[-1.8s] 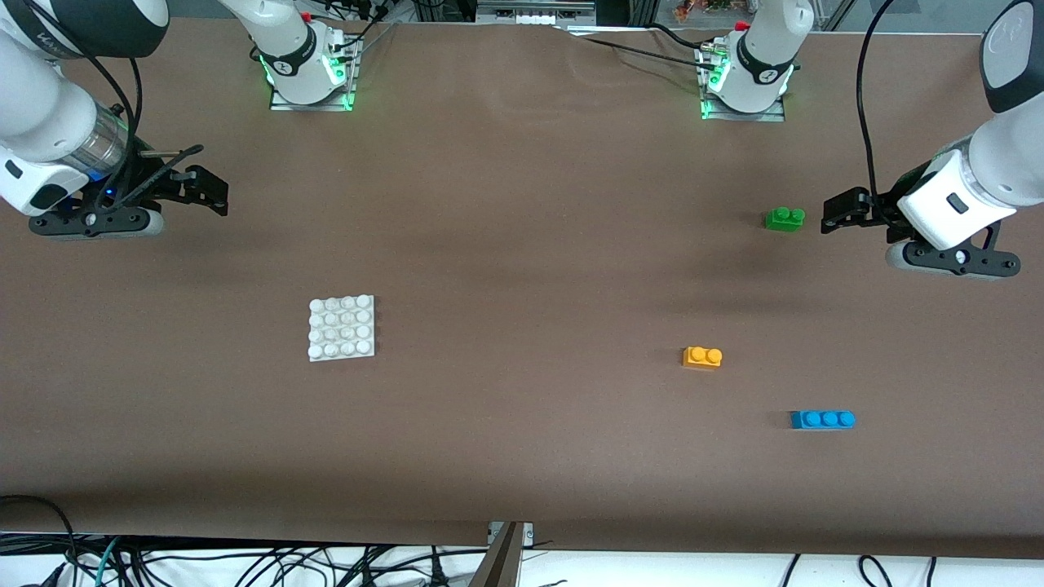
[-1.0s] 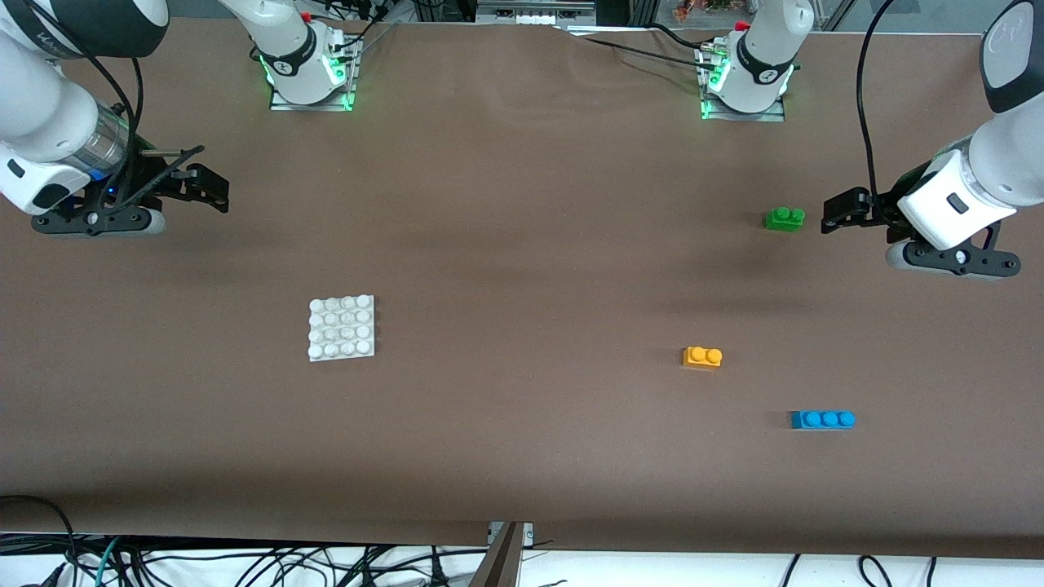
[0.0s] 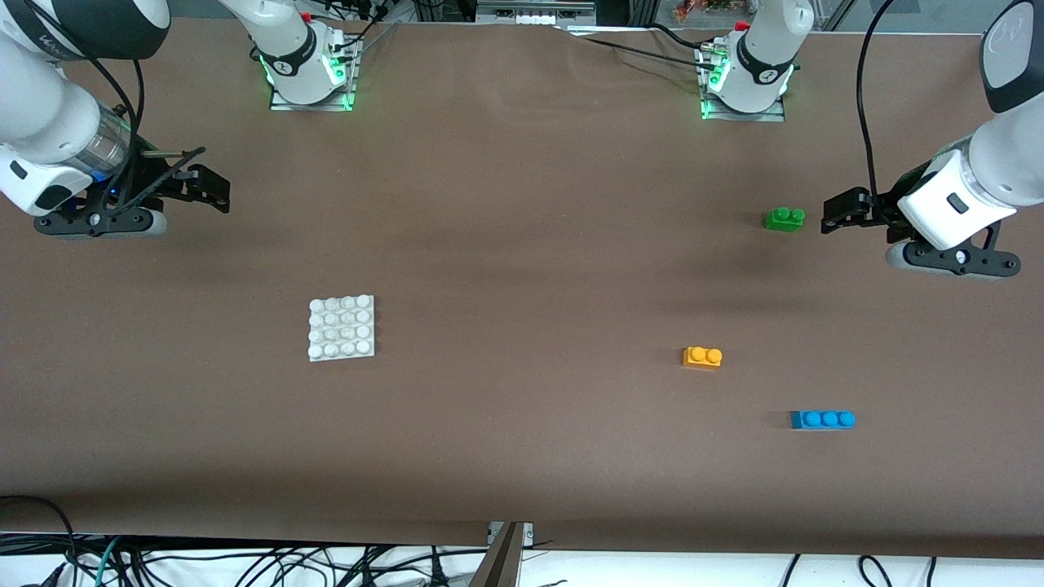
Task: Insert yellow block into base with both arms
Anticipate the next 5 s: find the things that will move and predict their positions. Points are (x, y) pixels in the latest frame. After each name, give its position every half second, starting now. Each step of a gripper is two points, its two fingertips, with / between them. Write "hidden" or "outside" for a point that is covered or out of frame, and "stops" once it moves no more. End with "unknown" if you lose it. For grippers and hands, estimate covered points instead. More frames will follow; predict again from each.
white studded base plate: (341, 328) (341, 328) (341, 328) (341, 328) (341, 328) (341, 328) (341, 328) (341, 328) (341, 328) (345, 328) (364, 329)
robot's right gripper: (164, 209)/(224, 207) (166, 209)/(226, 207) (166, 210)/(226, 208) (167, 212)/(227, 210) (219, 272)/(270, 269) (267, 311)/(310, 309) (285, 325)/(326, 324) (292, 328)/(332, 327) (297, 332)/(337, 331) (307, 333)/(343, 332) (332, 333)/(358, 332)

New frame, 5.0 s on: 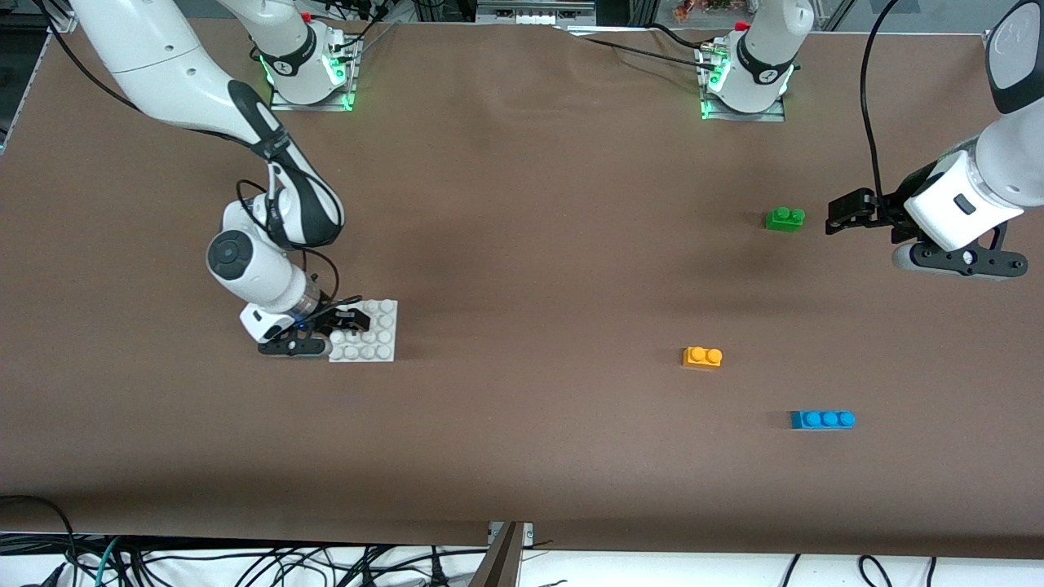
white studded base plate: (364, 329) (410, 325) (463, 326) (517, 316) (549, 305) stops
robot's right gripper: (332, 333)/(358, 332) (377, 325)/(403, 325) (431, 327)/(457, 327) (489, 318)/(515, 319) (519, 307)/(545, 307) (520, 309)/(555, 310) (470, 322)/(518, 328) (249, 264)/(307, 264) (159, 180)/(223, 177) (145, 187)/(209, 186) (122, 181)/(190, 183)

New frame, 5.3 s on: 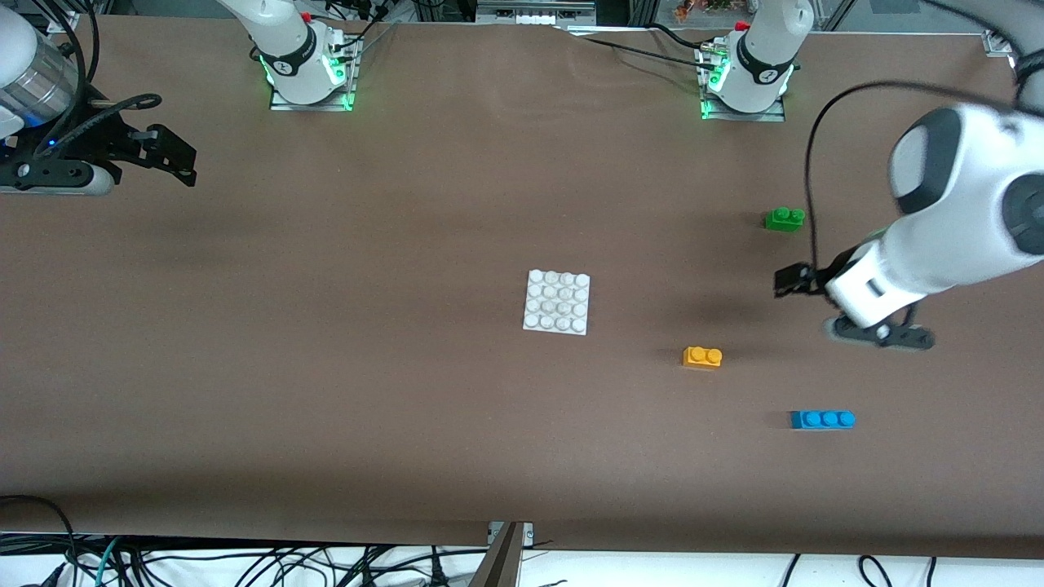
robot's left gripper: (782, 288)/(837, 296) (696, 343)/(743, 353) (684, 356)/(728, 366) (680, 354)/(722, 362) (685, 359)/(715, 365) (677, 333)/(711, 340) (569, 281)/(602, 287) (549, 286)/(580, 292) (547, 286)/(577, 293) stops

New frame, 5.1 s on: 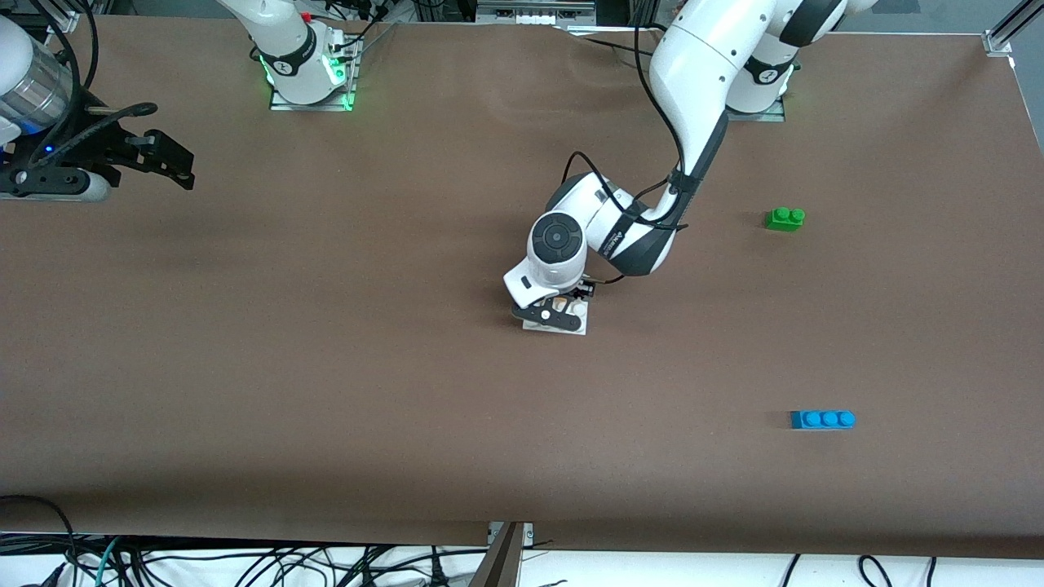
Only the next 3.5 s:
robot's left gripper: (541, 287)/(570, 294) (541, 287)/(570, 294) (541, 286)/(571, 292) (541, 285)/(572, 292) (538, 276)/(581, 283) (605, 269)/(660, 270) (713, 296)/(772, 293) (804, 222)/(869, 226)

